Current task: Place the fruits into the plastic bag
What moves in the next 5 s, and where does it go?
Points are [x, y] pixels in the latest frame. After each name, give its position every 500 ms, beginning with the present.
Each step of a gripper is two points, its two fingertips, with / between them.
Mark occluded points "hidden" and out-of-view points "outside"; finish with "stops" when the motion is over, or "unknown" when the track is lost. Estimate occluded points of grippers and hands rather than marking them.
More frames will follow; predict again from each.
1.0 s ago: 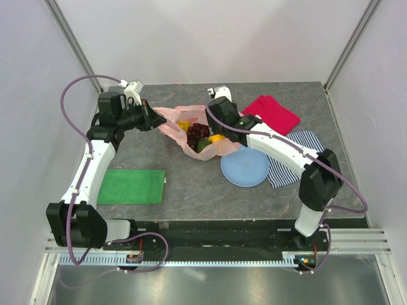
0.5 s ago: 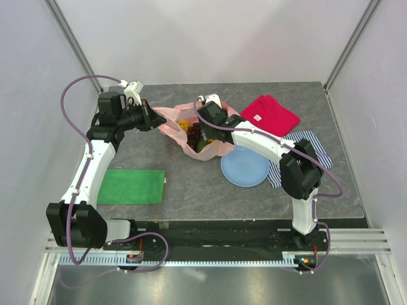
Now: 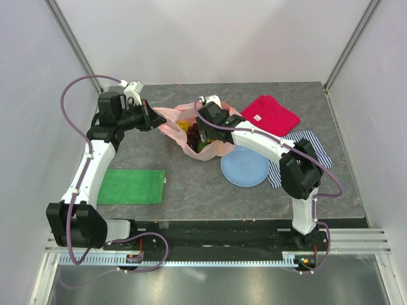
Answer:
pink plastic bag: [200, 130] [200, 130] [200, 130] [198, 129] [194, 126] [199, 110] [199, 116] [200, 116] [201, 113] stops
orange fruit: [216, 139] [216, 139] [216, 139] [216, 139] [215, 140] [218, 127] [222, 132] [226, 128] stops
robot's left gripper: [166, 120]/[166, 120] [166, 120]/[166, 120] [166, 120]/[166, 120] [166, 120]/[166, 120] [166, 120]/[166, 120] [149, 74]/[149, 74] [154, 90]/[154, 90] [147, 92]/[158, 88] [135, 82]/[151, 80] [117, 101]/[137, 95] [115, 125]/[136, 121]
robot's right gripper: [207, 136]/[224, 131] [200, 134]/[218, 128] [207, 116]/[224, 112] [217, 137]/[234, 136] [223, 139]/[223, 139] [231, 72]/[231, 72] [229, 92]/[229, 92] [221, 93]/[238, 90] [238, 86]/[261, 84] [276, 98]/[300, 101] [285, 113]/[309, 117]

